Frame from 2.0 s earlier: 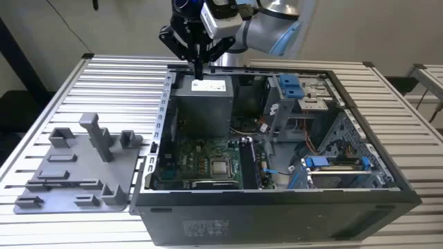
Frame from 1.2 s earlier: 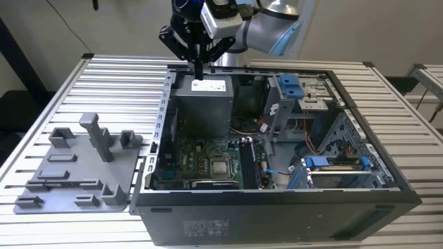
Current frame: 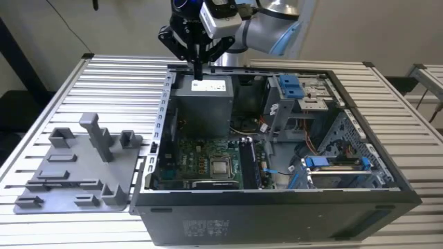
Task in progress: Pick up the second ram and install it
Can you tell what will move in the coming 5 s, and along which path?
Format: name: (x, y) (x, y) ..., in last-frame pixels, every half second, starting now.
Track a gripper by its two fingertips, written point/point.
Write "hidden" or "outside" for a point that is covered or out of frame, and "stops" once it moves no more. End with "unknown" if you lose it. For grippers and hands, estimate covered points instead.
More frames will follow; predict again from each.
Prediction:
gripper: (198, 77)/(198, 77) (195, 77)/(195, 77) (191, 77)/(191, 77) (187, 77)/(187, 77) (181, 77)/(180, 77) (174, 77)/(174, 77) (167, 77)/(167, 77) (160, 77)/(160, 77) (153, 78)/(152, 77) (145, 78)/(145, 78) (138, 78)/(137, 78)

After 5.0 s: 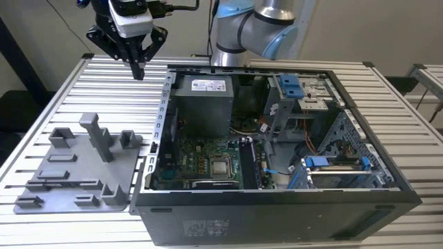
gripper: (138, 78)/(137, 78) (129, 78)/(129, 78) (120, 78)/(120, 78) (113, 78)/(113, 78) (108, 78)/(107, 78) (98, 79)/(98, 79) (90, 79)/(89, 79) (86, 79)/(85, 79) (80, 79)/(79, 79) (72, 79)/(72, 79) (67, 80)/(66, 80)

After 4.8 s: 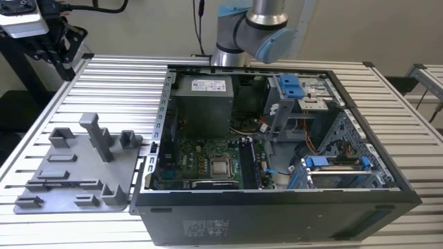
gripper: (69, 80)/(68, 80) (64, 80)/(63, 80) (57, 81)/(57, 81) (54, 81)/(54, 81) (53, 82)/(53, 82) (51, 86)/(51, 86) (48, 91)/(47, 91) (42, 94)/(42, 94) (37, 98)/(37, 98) (33, 102)/(33, 102) (29, 107)/(29, 107)

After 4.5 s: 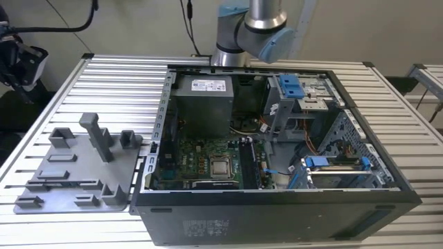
gripper: (33, 102)/(33, 102) (29, 107)/(29, 107) (26, 111)/(26, 111) (24, 114)/(24, 114) (23, 116)/(22, 116) (22, 118)/(21, 118) (21, 119)/(20, 119) (19, 121)/(19, 121) (18, 125)/(17, 125) (21, 126)/(21, 126) (21, 126)/(21, 126)

